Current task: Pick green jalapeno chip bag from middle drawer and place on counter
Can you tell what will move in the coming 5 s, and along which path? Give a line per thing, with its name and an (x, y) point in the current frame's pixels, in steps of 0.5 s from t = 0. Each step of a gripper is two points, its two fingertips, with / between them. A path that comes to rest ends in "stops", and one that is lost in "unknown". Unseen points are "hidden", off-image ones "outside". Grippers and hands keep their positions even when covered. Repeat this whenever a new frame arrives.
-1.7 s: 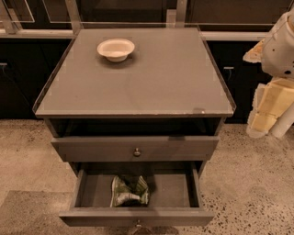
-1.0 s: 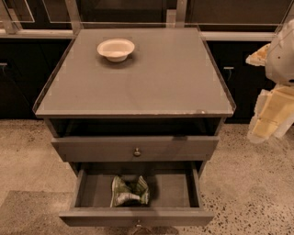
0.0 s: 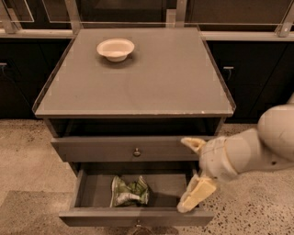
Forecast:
robot gripper with yellow fingers: (181, 140)/(180, 209) (182, 145)/(176, 211) (180, 156)/(171, 218) (175, 165)/(162, 218) (175, 168)/(159, 219) (174, 168)/(158, 217) (167, 168)/(152, 214) (164, 169)/(149, 213) (162, 168)/(147, 210) (155, 167)/(141, 207) (153, 167)/(140, 205)

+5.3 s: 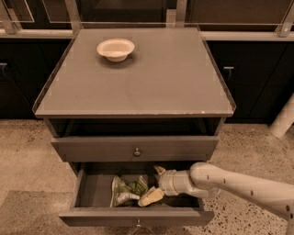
green jalapeno chip bag: (130, 192) (130, 192) (129, 192) (127, 191) (125, 187) (126, 185) (127, 184) (136, 184) (144, 185) (154, 186) (163, 187)
robot gripper with yellow fingers: (154, 167)/(140, 204) (154, 165)/(138, 199) (153, 165)/(136, 199) (150, 168)/(135, 197) (143, 173)/(135, 189) (140, 176)/(137, 184) (139, 178)/(138, 183) (148, 176)/(147, 181) (158, 176)/(157, 181) (168, 177)/(167, 182) (179, 178)/(177, 183)

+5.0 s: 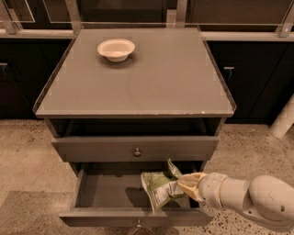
green jalapeno chip bag: (163, 187) (165, 164) (168, 140) (168, 126) (168, 111) (176, 94) (180, 76) (178, 67) (180, 67) (185, 76) (190, 85)
robot gripper with yellow fingers: (179, 178)/(177, 183) (182, 150)/(180, 156) (185, 123)/(183, 129) (185, 107)/(183, 113) (185, 91)/(183, 97) (192, 72)/(191, 78) (194, 51)/(193, 57) (192, 44)/(190, 49) (192, 44)/(191, 48) (194, 39)/(188, 55) (195, 35)/(186, 61)

